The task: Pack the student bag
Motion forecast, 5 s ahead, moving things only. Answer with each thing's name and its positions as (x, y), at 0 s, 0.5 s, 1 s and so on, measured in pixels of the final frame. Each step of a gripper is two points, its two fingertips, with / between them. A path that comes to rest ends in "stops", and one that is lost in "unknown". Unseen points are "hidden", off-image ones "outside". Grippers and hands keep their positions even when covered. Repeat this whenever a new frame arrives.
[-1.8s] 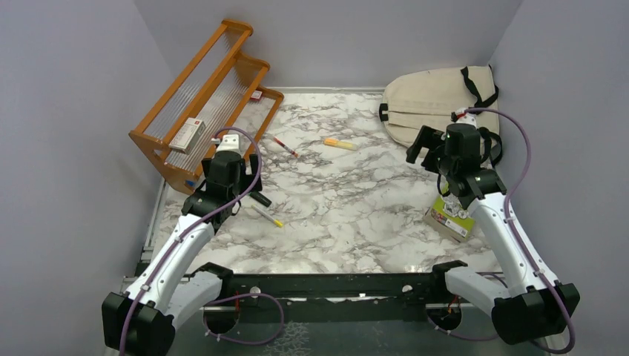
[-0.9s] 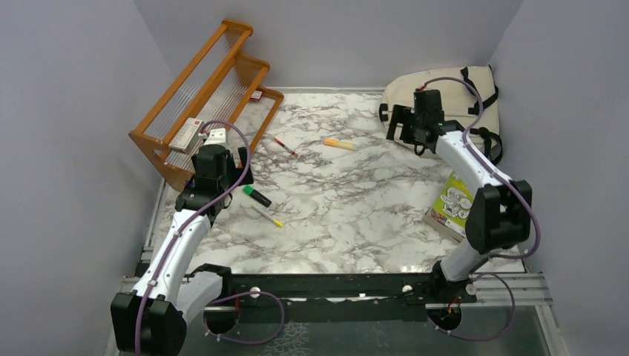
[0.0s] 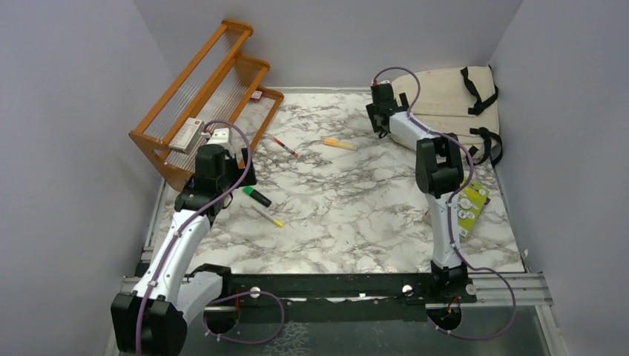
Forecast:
beige backpack: (442, 114) (443, 115) (442, 109) (422, 90) (376, 97) (355, 116) (336, 119) (329, 123) (343, 135) (361, 151) (368, 157)
orange highlighter: (339, 144) (339, 144) (339, 144) (339, 144) (339, 144) (339, 144) hidden hidden hidden (298, 149) (298, 149)
robot's right gripper: (384, 126)/(407, 119) (388, 120)/(400, 115) (402, 112)/(403, 112) (421, 70)/(424, 69) (385, 77)/(387, 76) (352, 102)/(354, 102) (344, 94)/(345, 95) (340, 95)/(340, 96) (381, 112)/(390, 119) (419, 130)/(443, 142) (386, 129)/(406, 132)

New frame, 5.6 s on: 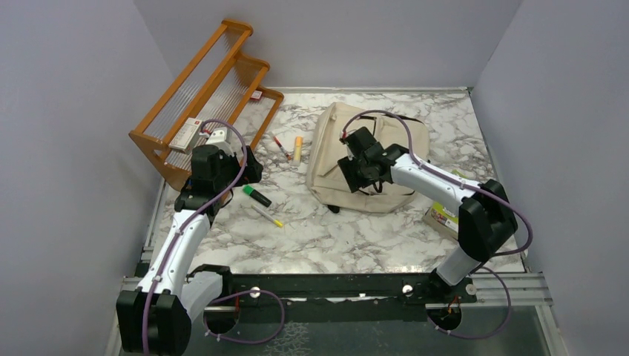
robot's left gripper: (236, 169)/(262, 166) (236, 169)/(262, 166) (237, 169)/(263, 166) (238, 169)/(264, 167) (272, 173)/(296, 175) (272, 170)/(297, 172) (288, 153)/(309, 168) (322, 169)/(326, 195) (338, 173)/(338, 196) (342, 181)/(342, 196) (342, 185)/(342, 185)
robot's right gripper: (353, 186)/(367, 179) (357, 195)/(369, 186) (358, 190)/(362, 188) (356, 185)/(356, 185) (345, 186)/(348, 184) (350, 186)/(350, 186) (345, 177)/(345, 177) (347, 182)/(347, 182) (347, 182)/(347, 182) (348, 183)/(348, 183) (366, 178)/(366, 178)

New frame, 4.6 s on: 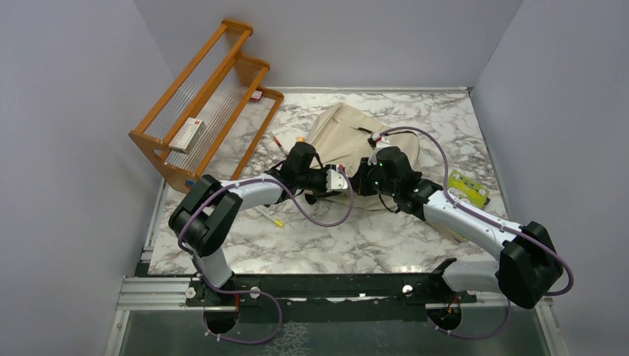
beige backpack: (360, 156) (360, 156) (360, 156) (356, 155) (349, 157) (345, 159) (343, 159) (343, 160) (340, 162) (338, 164) (331, 169)
robot's left gripper: (342, 182)/(342, 192) (342, 185)/(342, 185) (341, 184)/(341, 184) (332, 181)/(332, 185) (342, 153)/(344, 172) (361, 161)/(367, 179) (363, 158)/(369, 173) (364, 161)/(369, 176) (366, 175)/(367, 179) (358, 196)/(358, 196) (337, 204)/(337, 204)
robot's right gripper: (349, 182)/(349, 182) (375, 177)/(375, 177) (409, 170)/(409, 170) (415, 157)/(415, 157) (387, 158)/(387, 158) (380, 163)/(380, 163) (380, 166)/(380, 166) (380, 166)/(380, 166) (380, 167)/(380, 167) (399, 162)/(399, 162) (404, 154)/(404, 154)

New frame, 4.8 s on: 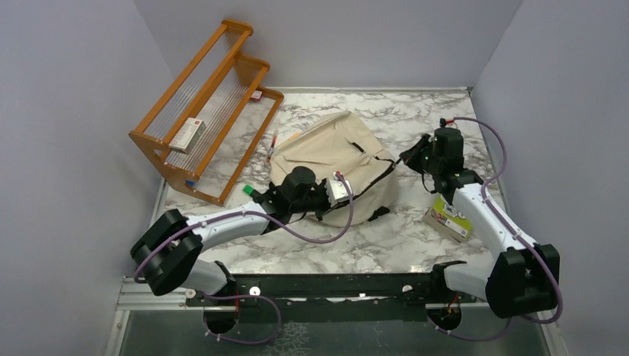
beige backpack: (333, 168) (328, 169) (324, 172) (321, 178) (320, 181) (320, 183) (320, 187) (322, 191) (324, 191) (327, 178) (331, 171)
robot's left gripper: (345, 205)/(345, 205) (329, 202)/(329, 202) (317, 188)/(328, 201) (347, 174)/(358, 191) (360, 180)/(370, 198) (362, 189)/(364, 194) (361, 217)/(361, 217) (355, 229)/(355, 229) (351, 231)/(351, 231) (340, 222)/(348, 248) (336, 212)/(346, 239)
robot's right gripper: (404, 154)/(404, 154) (396, 152)/(396, 152) (384, 153)/(384, 153) (382, 161)/(382, 161) (380, 168)/(380, 168) (381, 170)/(381, 170) (381, 175)/(381, 175) (389, 183)/(389, 183) (386, 172)/(386, 172) (383, 145)/(383, 145) (381, 143)/(383, 143)

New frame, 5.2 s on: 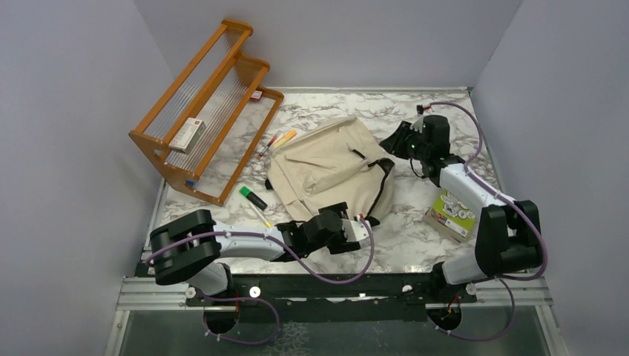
beige backpack: (331, 172) (331, 170) (331, 169) (332, 169) (333, 169) (333, 169) (336, 164) (340, 157) (339, 158) stops
robot's left gripper: (341, 212)/(349, 236) (343, 212)/(346, 222) (347, 212)/(348, 214) (353, 204)/(353, 204) (350, 191)/(350, 191) (347, 179)/(347, 179) (348, 161)/(348, 161) (329, 129)/(329, 129) (303, 141)/(303, 141) (297, 149)/(298, 149) (285, 152)/(299, 150)
robot's right gripper: (382, 143)/(387, 145) (387, 165)/(395, 167) (386, 183)/(396, 188) (384, 190)/(395, 196) (378, 186)/(389, 195) (368, 184)/(377, 191) (379, 172)/(380, 172) (397, 159)/(397, 160) (397, 166)/(397, 166) (396, 167)/(396, 167) (391, 162)/(397, 163)

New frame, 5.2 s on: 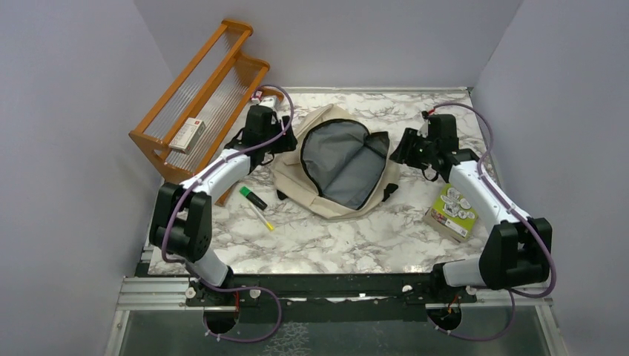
green book: (456, 206) (456, 206) (456, 206) (456, 206) (455, 205) (441, 196) (424, 186) (416, 181) stops
robot's left gripper: (279, 143)/(296, 141) (281, 135)/(299, 135) (292, 141)/(308, 144) (298, 143)/(313, 146) (300, 144)/(315, 147) (300, 145)/(315, 148) (304, 146)/(318, 149) (364, 155)/(377, 159) (388, 184)/(401, 186) (394, 189)/(402, 190) (399, 188)/(401, 188)
robot's right gripper: (392, 157)/(405, 160) (411, 153)/(434, 166) (478, 163)/(493, 186) (483, 187)/(491, 213) (474, 197)/(478, 224) (467, 186)/(470, 211) (437, 172)/(448, 190) (432, 177)/(446, 196) (434, 179)/(450, 198) (422, 184)/(437, 202) (420, 185)/(434, 201)

